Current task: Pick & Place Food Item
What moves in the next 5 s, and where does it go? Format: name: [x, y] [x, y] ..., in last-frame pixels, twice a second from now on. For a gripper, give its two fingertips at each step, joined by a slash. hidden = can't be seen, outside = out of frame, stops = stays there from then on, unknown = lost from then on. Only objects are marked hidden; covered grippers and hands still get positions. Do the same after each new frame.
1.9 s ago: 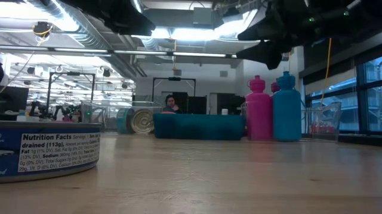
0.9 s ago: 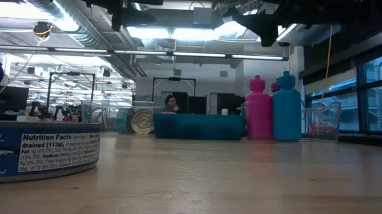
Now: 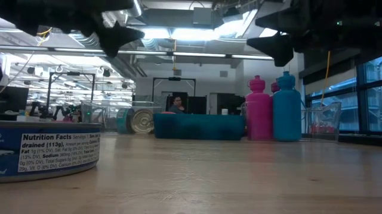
blue tuna can: [29, 152] [29, 152] [29, 152] [29, 152] [36, 151] [53, 148] [92, 143] [137, 138] [145, 137] stops
robot's left gripper: [145, 33]/[135, 7] [122, 63]/[98, 37] [77, 93]/[17, 56] [37, 88]/outside [18, 80]/outside [35, 122]/outside [106, 133]/[93, 129] [145, 129]/[143, 130] [161, 73]/[160, 70] [150, 47]/[147, 42] [136, 76]/[128, 67]
robot's right gripper: [255, 22]/[247, 42] [220, 25]/[216, 47] [208, 35]/[205, 59] [206, 38]/[207, 62] [206, 42]/[208, 65] [207, 47]/[209, 69] [208, 51]/[210, 72] [209, 56]/[211, 76] [209, 58]/[211, 77] stops

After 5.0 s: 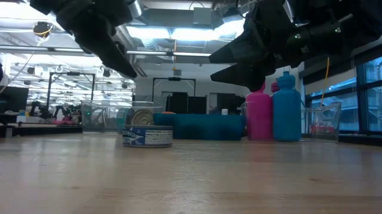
blue tuna can: [147, 136] [147, 136] [147, 136] [147, 136] [147, 136] [147, 136] [147, 136] [148, 136] [155, 136] [169, 137] [171, 137]
robot's left gripper: [136, 76]/[128, 67] [133, 83]/[123, 72] [115, 94]/[101, 83] [129, 81]/[111, 70] [118, 93]/[103, 82] [112, 110]/[99, 104] [119, 124]/[106, 124] [129, 140]/[120, 147] [147, 141]/[139, 145] [164, 141]/[160, 142] [169, 137]/[166, 137]
robot's right gripper: [210, 61]/[211, 79] [210, 61]/[212, 79] [210, 61]/[212, 79] [209, 62]/[212, 80] [208, 62]/[212, 80] [198, 77]/[205, 93] [191, 85]/[198, 97] [196, 98]/[203, 108] [203, 110]/[210, 118] [211, 125]/[216, 130] [203, 144]/[206, 144]

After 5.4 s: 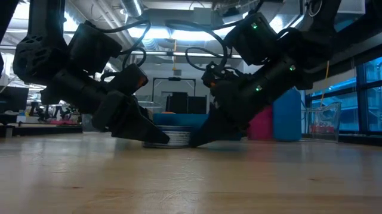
blue tuna can: [167, 137] [166, 137] [166, 130] [155, 104] [145, 65] [144, 44] [155, 37] [157, 37] [158, 35] stops
robot's left gripper: [168, 139]/[164, 140] [168, 138]/[166, 140] [169, 136]/[166, 138] [163, 103]/[159, 105] [145, 57]/[140, 65] [150, 36]/[145, 50] [161, 28]/[156, 45] [165, 27]/[160, 43] [165, 27]/[159, 44] [162, 16]/[157, 35] [164, 18]/[158, 38]
robot's right gripper: [190, 146]/[191, 146] [189, 145]/[190, 145] [189, 144]/[190, 144] [182, 101]/[185, 109] [179, 49]/[187, 74] [171, 32]/[173, 61] [169, 24]/[167, 53] [168, 28]/[167, 50] [168, 33]/[167, 47] stops

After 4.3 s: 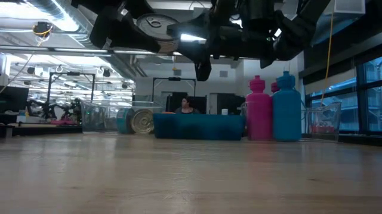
blue tuna can: [158, 34] [158, 34] [159, 34] [161, 34] [162, 34] [160, 35] [156, 37] [151, 39] [151, 35] [153, 31] [152, 29]
robot's left gripper: [163, 22]/[158, 41] [162, 13]/[157, 32] [164, 20]/[158, 42] [164, 16]/[159, 39] outside/[151, 19] outside outside [130, 18]/[129, 8] [143, 31]/[142, 15] [154, 35]/[153, 15] [155, 39]/[154, 23]
robot's right gripper: [168, 32]/[167, 45] [168, 30]/[167, 43] [169, 32]/[168, 45] [169, 31]/[167, 44] [170, 29]/[168, 41] [171, 35]/[169, 46] [170, 44]/[170, 54] [161, 43]/[160, 51] [158, 43]/[159, 51] [162, 34]/[163, 41] [161, 31]/[162, 38]

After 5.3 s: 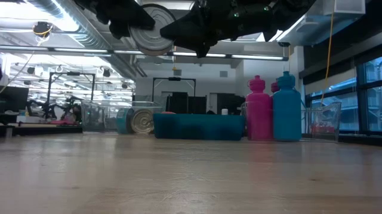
blue tuna can: [152, 30] [153, 32] [154, 33] [136, 23] [119, 17] [116, 44] [116, 66] [115, 82] [118, 92] [117, 97] [111, 107]
robot's left gripper: [155, 37]/[154, 25] [155, 34]/[154, 29] [155, 34]/[154, 29] [143, 36]/[142, 33] [120, 20]/[120, 16] [114, 52]/[117, 50] [115, 69]/[119, 67] [112, 78]/[118, 77] [117, 91]/[123, 91] [113, 91]/[119, 93] [107, 103]/[113, 104]
robot's right gripper: [161, 31]/[162, 38] [161, 33]/[162, 39] [160, 24]/[162, 41] [173, 23]/[181, 36] [221, 29]/[230, 39] [240, 46]/[246, 63] [246, 47]/[249, 67] [247, 48]/[250, 69] [248, 54]/[250, 72] [249, 58]/[250, 74] [248, 59]/[250, 75]

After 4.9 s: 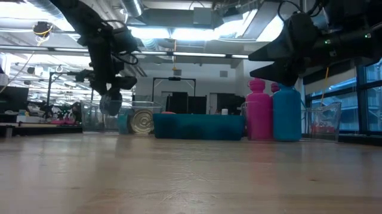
blue tuna can: [111, 104] [112, 119] stops
robot's left gripper: [108, 99]/[114, 100] [109, 117]/[116, 118] [110, 118]/[117, 119] [111, 117]/[123, 118] [119, 95]/[131, 93] [143, 60]/[144, 59] [138, 47]/[138, 47] [128, 44]/[128, 44] [124, 49]/[124, 49] [121, 58]/[121, 58] [113, 51]/[113, 51]
robot's right gripper: [248, 59]/[250, 75] [248, 59]/[250, 75] [248, 59]/[250, 75] [248, 60]/[250, 75] [247, 60]/[250, 76] [259, 37]/[259, 44] [295, 22]/[295, 22] [312, 16]/[312, 16] [301, 30]/[301, 30] [297, 53]/[297, 53] [297, 53]/[297, 53]

